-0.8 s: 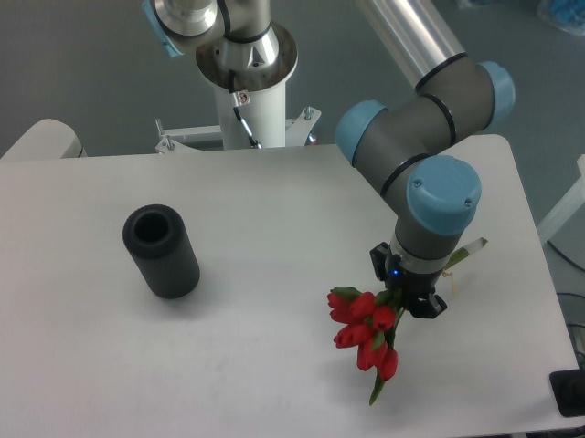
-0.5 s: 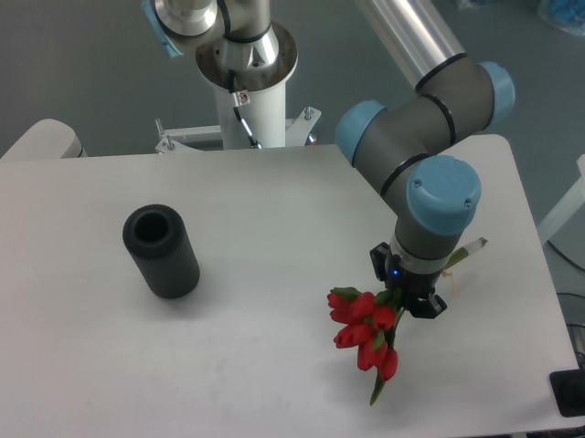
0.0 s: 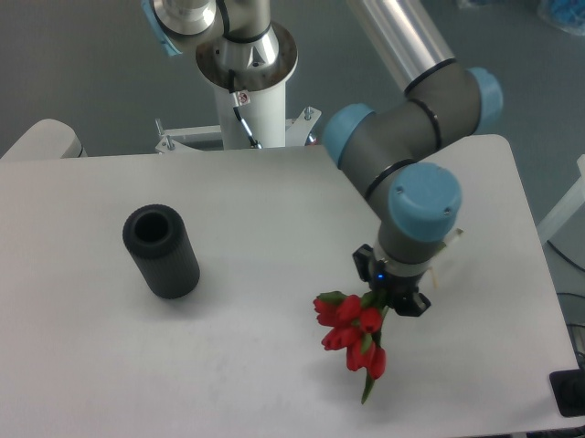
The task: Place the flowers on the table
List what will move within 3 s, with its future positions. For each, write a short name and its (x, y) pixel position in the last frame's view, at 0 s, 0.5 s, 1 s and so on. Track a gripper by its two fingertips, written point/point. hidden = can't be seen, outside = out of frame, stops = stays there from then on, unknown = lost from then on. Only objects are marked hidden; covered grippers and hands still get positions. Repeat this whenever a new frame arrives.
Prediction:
red tulip bouquet: (374, 315) (329, 309) (293, 303) (274, 309) (269, 313) stops
gripper: (391, 304)/(387, 300) (336, 298)/(331, 294) (299, 292)/(293, 288) (300, 295)/(257, 271) (306, 301)/(262, 276) (356, 311)/(315, 277) (419, 309)/(383, 268)

